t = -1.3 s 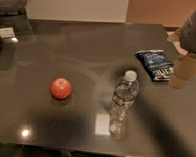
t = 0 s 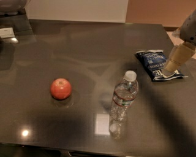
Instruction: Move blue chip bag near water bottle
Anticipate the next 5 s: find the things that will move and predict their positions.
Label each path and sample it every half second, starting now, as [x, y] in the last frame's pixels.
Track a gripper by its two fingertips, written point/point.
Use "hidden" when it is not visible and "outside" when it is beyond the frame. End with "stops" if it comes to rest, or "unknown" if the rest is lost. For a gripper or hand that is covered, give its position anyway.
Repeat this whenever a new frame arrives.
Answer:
blue chip bag: [159, 66] [159, 66] [159, 66] [159, 66] [159, 66] [159, 64] [157, 63] [153, 65] [148, 70] [145, 77] [144, 83]
robot gripper: [165, 73]/[173, 35] [161, 66]/[176, 36] [158, 65]/[175, 38] [156, 66]/[171, 44] [154, 68]/[167, 50] [155, 69]/[162, 58] [155, 68]/[158, 61] [153, 68]/[156, 63] [150, 73]/[151, 68] [147, 79]/[147, 73] [147, 85]/[145, 76]

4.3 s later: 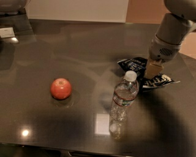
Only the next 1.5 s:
blue chip bag: [145, 75] [144, 81] [143, 87] [142, 91]
robot gripper: [148, 78]/[148, 72] [147, 83]/[146, 75] [146, 89]/[144, 78] [146, 93]/[142, 80]

